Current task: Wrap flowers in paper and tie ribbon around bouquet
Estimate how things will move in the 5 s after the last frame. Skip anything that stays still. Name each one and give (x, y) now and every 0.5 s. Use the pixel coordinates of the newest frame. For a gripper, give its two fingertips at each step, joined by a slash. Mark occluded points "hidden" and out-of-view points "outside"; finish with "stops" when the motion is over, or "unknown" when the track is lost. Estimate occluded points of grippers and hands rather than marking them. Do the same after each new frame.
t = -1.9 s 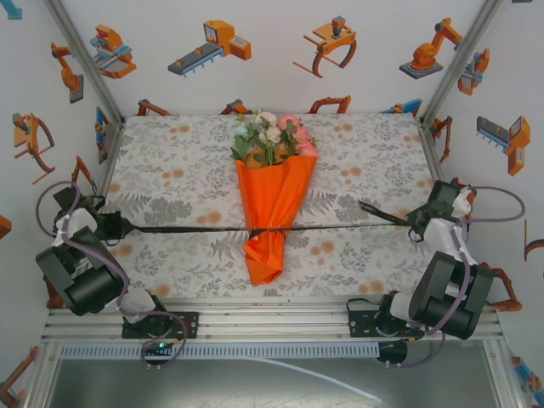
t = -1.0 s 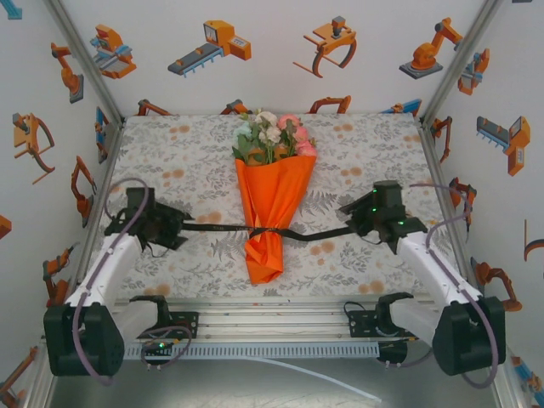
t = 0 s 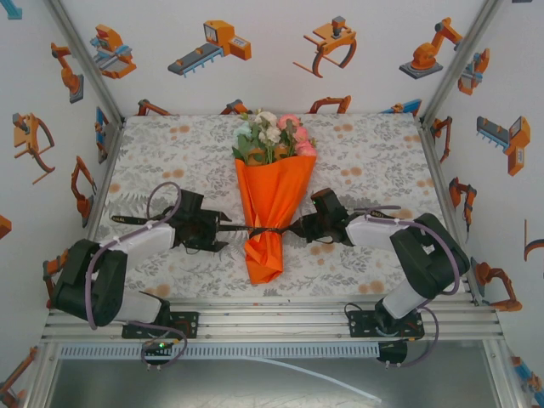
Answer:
black ribbon with gold lettering: (263, 229) (263, 227) (267, 227) (270, 231) (275, 231) (275, 231) (275, 231) (279, 230) (287, 228) (289, 227) (276, 224)
robot's left gripper: (213, 239)/(216, 221) (208, 217)/(208, 217) (189, 230)/(189, 230) (173, 203)/(183, 187) (205, 183)/(223, 194) (206, 197)/(222, 216) (208, 197)/(225, 218) (219, 214)/(232, 231) (229, 225)/(235, 236) (244, 209)/(244, 209) (269, 189)/(269, 189)
robot's right gripper: (303, 225)/(303, 227) (316, 221)/(316, 221) (343, 230)/(343, 230) (354, 198)/(365, 208) (345, 222)/(358, 214) (355, 233)/(367, 223) (351, 223)/(360, 215) (344, 190)/(344, 190) (341, 185)/(341, 185) (331, 184)/(331, 184) (295, 193)/(295, 193)

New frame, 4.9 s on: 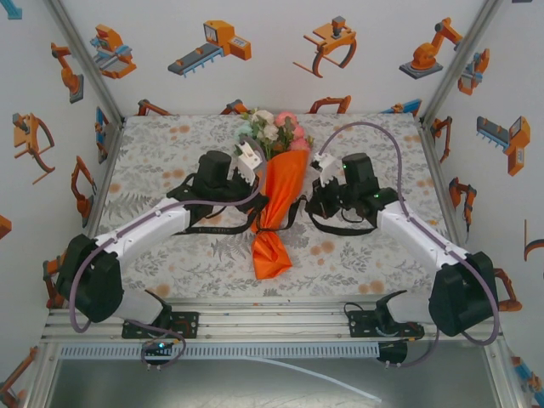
black ribbon with gold lettering: (277, 226) (273, 218) (273, 218) (272, 218) (272, 218) (271, 217) (268, 216) (268, 217) (268, 219) stops
robot's left gripper: (267, 188)/(267, 188) (267, 190)/(267, 190) (266, 190)/(266, 190) (268, 190)/(268, 190) (242, 171)/(254, 175) (252, 182)/(261, 183) (235, 186)/(235, 186) (256, 209)/(261, 208) (263, 211)/(277, 213) (241, 188)/(255, 187) (256, 180)/(270, 175)
robot's right gripper: (303, 196)/(303, 196) (265, 184)/(265, 184) (270, 187)/(277, 181) (262, 198)/(267, 191) (264, 196)/(264, 196) (266, 197)/(266, 197) (271, 196)/(271, 196) (273, 195)/(273, 195) (273, 196)/(273, 196) (272, 197)/(272, 197) (268, 201)/(268, 201)

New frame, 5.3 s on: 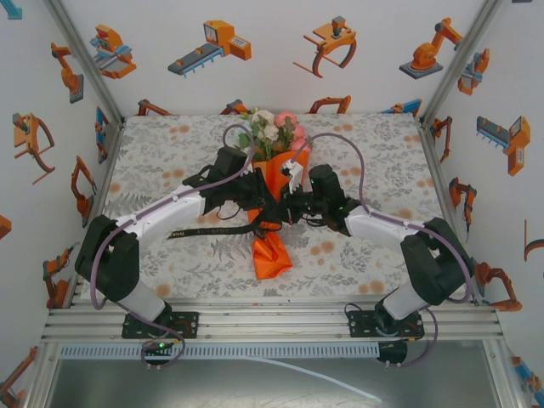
black ribbon with gold lettering: (267, 222) (266, 222) (266, 223) (264, 224) (263, 224) (262, 224) (262, 224) (260, 224) (260, 230) stops
robot's left gripper: (263, 191)/(272, 188) (264, 189)/(264, 189) (261, 187)/(261, 187) (251, 185)/(251, 185) (242, 186)/(242, 186) (242, 185)/(242, 185) (242, 186)/(242, 186) (239, 187)/(239, 187) (212, 223)/(214, 222) (228, 191)/(241, 191) (259, 208)/(266, 209)
robot's right gripper: (267, 202)/(267, 202) (267, 204)/(272, 200) (254, 220)/(265, 214) (261, 213)/(261, 213) (264, 214)/(265, 214) (264, 213)/(271, 209) (268, 210)/(277, 206) (268, 211)/(268, 211) (266, 211)/(266, 211) (261, 218)/(261, 218) (261, 221)/(261, 221)

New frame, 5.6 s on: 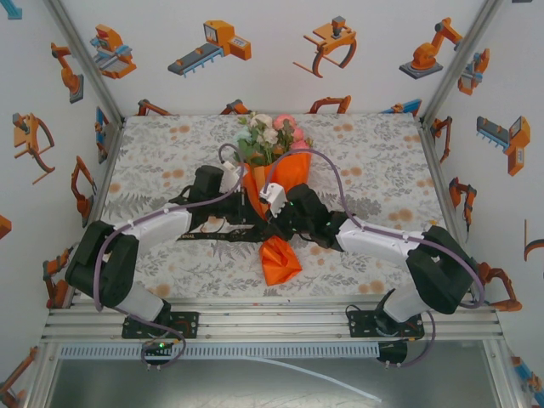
robot's left gripper: (261, 208)/(261, 208) (243, 205)/(244, 205) (229, 197)/(238, 196) (252, 211)/(262, 212) (260, 216)/(260, 216) (259, 217)/(259, 217) (259, 220)/(259, 220) (259, 221)/(259, 221) (260, 220)/(260, 220) (260, 215)/(260, 215) (249, 214)/(258, 213)

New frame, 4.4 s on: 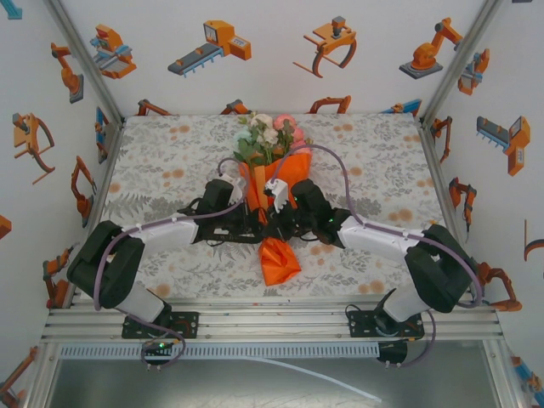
robot's left gripper: (259, 216)/(259, 216) (251, 214)/(260, 213) (234, 223)/(243, 217) (206, 252)/(213, 242) (217, 247)/(222, 239) (222, 245)/(224, 243) (224, 247)/(224, 247) (250, 214)/(250, 214) (257, 220)/(257, 220) (256, 218)/(256, 218) (261, 216)/(261, 216)
robot's right gripper: (259, 221)/(259, 221) (267, 212)/(267, 212) (267, 211)/(267, 211) (266, 211)/(266, 211) (268, 212)/(268, 212) (268, 212)/(268, 212) (269, 212)/(269, 212) (267, 212)/(267, 212) (265, 213)/(265, 213) (261, 222)/(261, 222) (259, 224)/(262, 222)

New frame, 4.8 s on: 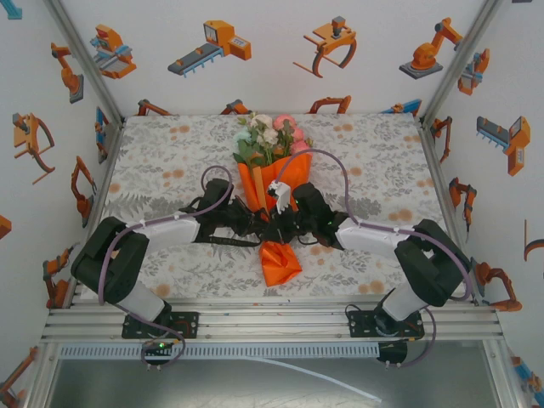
robot's left gripper: (260, 216)/(260, 216) (262, 217)/(262, 217) (262, 217)/(262, 217) (262, 217)/(262, 217) (262, 217)/(262, 217) (261, 218)/(263, 216) (244, 215)/(252, 206) (246, 213)/(258, 207) (247, 218)/(249, 217) (220, 207)/(230, 201) (215, 223)/(227, 210)
robot's right gripper: (260, 224)/(260, 224) (261, 219)/(267, 214) (273, 211)/(278, 209) (270, 215)/(274, 213) (270, 217)/(274, 214) (270, 218)/(270, 218) (273, 215)/(273, 215) (271, 214)/(271, 214) (273, 210)/(273, 210) stops

